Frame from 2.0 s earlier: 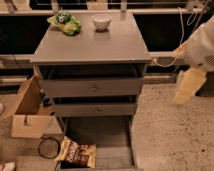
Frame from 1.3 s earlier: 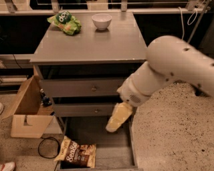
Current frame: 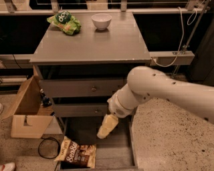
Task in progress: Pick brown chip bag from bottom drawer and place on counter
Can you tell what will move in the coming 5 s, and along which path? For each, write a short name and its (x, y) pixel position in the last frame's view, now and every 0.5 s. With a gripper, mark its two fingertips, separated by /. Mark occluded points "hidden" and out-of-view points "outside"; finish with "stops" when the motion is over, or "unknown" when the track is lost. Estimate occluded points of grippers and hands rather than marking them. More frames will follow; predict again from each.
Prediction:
robot gripper: (100, 137)/(100, 129) (91, 149)/(93, 140) (86, 156)/(88, 147) (83, 160)/(86, 150) (85, 158)/(87, 149) (88, 155)/(88, 147) (88, 156)/(88, 147) (87, 158)/(87, 148) (84, 159)/(84, 149) (81, 159)/(81, 148) (79, 155)/(80, 147)

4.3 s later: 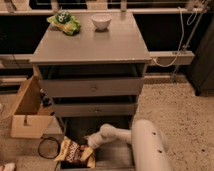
brown chip bag: (77, 154) (77, 152) (76, 151) (79, 148) (86, 143) (91, 142) (96, 142) (95, 135) (94, 122) (92, 108) (92, 95)
robot gripper: (82, 160)/(81, 149) (80, 156)/(80, 147) (78, 153)/(79, 146) (80, 149)/(81, 143) (89, 145)/(90, 138) (94, 145)/(96, 138) (100, 145)/(102, 137) (99, 138)/(102, 131) (98, 126)/(101, 118) (97, 113)/(98, 105) (97, 99)/(99, 91)

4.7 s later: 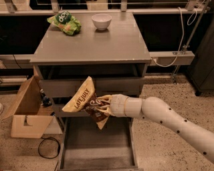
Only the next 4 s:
brown chip bag: (90, 103) (93, 91) (97, 67) (101, 45) (102, 40) (108, 29) (107, 26) (105, 26) (104, 27)
robot gripper: (95, 108)/(97, 100) (99, 95)/(100, 86) (103, 70)/(105, 61) (107, 48)/(110, 39) (108, 44)/(111, 34) (112, 32)/(114, 23) (110, 27)/(113, 17) (107, 24)/(111, 15) (105, 25)/(109, 15)

